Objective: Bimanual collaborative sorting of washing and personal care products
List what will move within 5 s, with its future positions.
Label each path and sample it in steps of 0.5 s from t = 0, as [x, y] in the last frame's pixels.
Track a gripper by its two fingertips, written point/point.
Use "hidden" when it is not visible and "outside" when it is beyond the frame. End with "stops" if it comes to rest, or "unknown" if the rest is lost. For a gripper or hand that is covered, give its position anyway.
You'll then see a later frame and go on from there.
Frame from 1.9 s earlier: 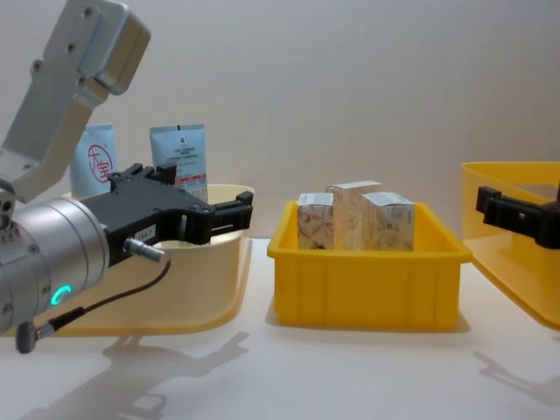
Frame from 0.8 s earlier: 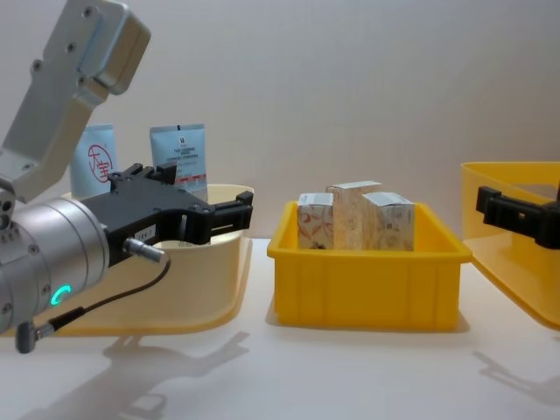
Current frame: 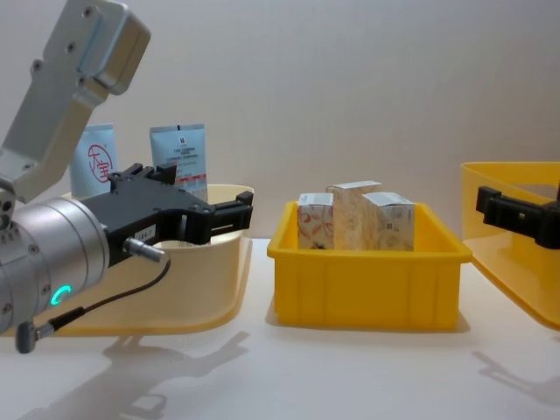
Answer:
light blue and white cleanser tube: [183, 203] [183, 203] [183, 203] [183, 203] [183, 203] [186, 202] [191, 202] [193, 193] [185, 151] [193, 96] [250, 76]
left gripper: [170, 171]/[247, 207] [153, 166]/[230, 195] [131, 160]/[205, 174] [131, 164]/[202, 169] [146, 174]/[215, 174] [163, 177]/[218, 176] [181, 177]/[214, 177] [187, 168]/[210, 168] [178, 124]/[203, 121] [183, 65]/[211, 59] [235, 38]/[265, 29]

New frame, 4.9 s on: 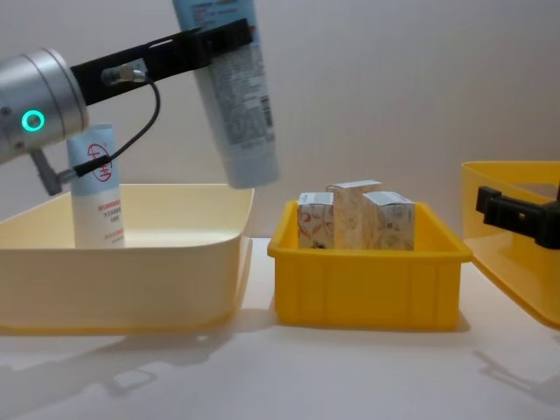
light blue and white cleanser tube: [232, 76] [323, 76] [372, 81] [382, 81] [392, 82] [394, 82] [394, 82] [394, 82] [393, 82] [394, 81] [404, 80]
left gripper: [216, 39]/[247, 31] [310, 32]/[340, 23] [364, 34]/[396, 24] [374, 34]/[406, 25] [385, 34]/[417, 25] [387, 34]/[419, 25] [387, 34]/[419, 25] [387, 34]/[419, 25] [387, 34]/[419, 25] [386, 34]/[421, 25] [379, 36]/[427, 23]
right gripper: [483, 200]/[558, 191] [483, 200]/[558, 191] [482, 200]/[558, 191] [483, 183]/[555, 175] [483, 165]/[549, 158] [466, 112]/[536, 109] [414, 107]/[486, 99] [378, 114]/[452, 105] [352, 119]/[424, 110] [347, 119]/[406, 113] [358, 118]/[408, 112]

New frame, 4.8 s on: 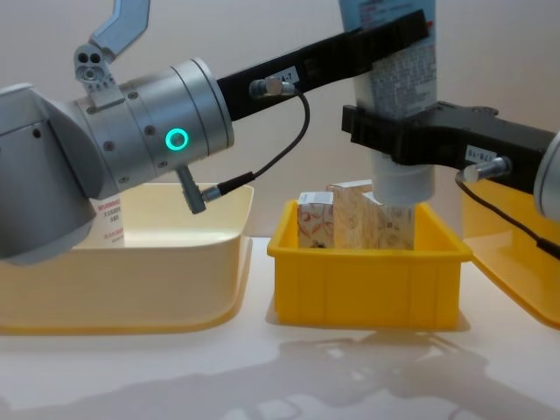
light blue and white cleanser tube: [395, 81] [419, 78] [443, 76] [525, 60] hidden hidden hidden [558, 44] hidden hidden hidden
left gripper: [384, 35]/[423, 24] [371, 37]/[433, 21] [359, 39]/[443, 18] stops
right gripper: [347, 119]/[398, 114] [373, 115]/[422, 111] [399, 112]/[447, 107] [479, 97]/[527, 94] outside outside outside outside [553, 148]/[558, 144] [554, 130]/[558, 127] [556, 112]/[558, 109]

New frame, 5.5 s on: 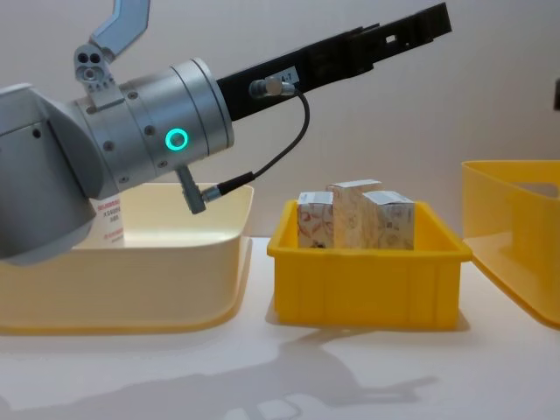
left gripper: [356, 39]/[445, 18] [347, 62]/[428, 49] [337, 86]/[410, 80] [294, 120]/[366, 127] [242, 157]/[315, 177] [197, 166]/[273, 196] [170, 171]/[247, 207] stops
right gripper: [557, 94]/[558, 92] [538, 116]/[558, 112] [519, 137]/[558, 132] [501, 167]/[558, 160] [483, 200]/[558, 191] [472, 196]/[550, 185] [453, 189]/[531, 176] [424, 186]/[499, 170] [397, 193]/[468, 176] [375, 201]/[443, 185] [359, 211]/[425, 193]

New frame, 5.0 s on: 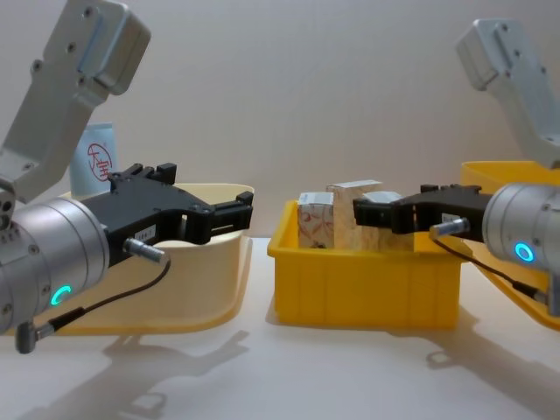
white carton with grey pattern: [388, 243] [388, 243] [387, 242] [386, 241] [390, 219] [406, 157] [459, 125] [512, 92] [555, 66] hidden hidden
right gripper: [359, 211]/[425, 193] [352, 216]/[417, 198] [360, 217]/[408, 203] [368, 217]/[399, 207] [372, 193]/[403, 186] [390, 133]/[423, 128] [449, 92]/[472, 88] [508, 52]/[521, 49] [555, 19]/[558, 18] outside outside

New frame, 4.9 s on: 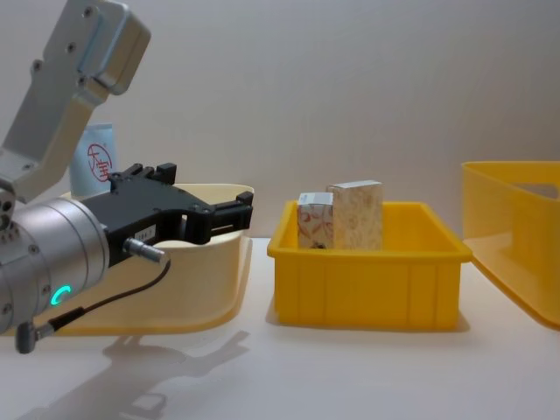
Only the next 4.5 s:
tall yellow bin with handle slot: [528, 239] [527, 241] [526, 242] [524, 244] [522, 245] [520, 245] [519, 246] [519, 246] [519, 246] [520, 235]

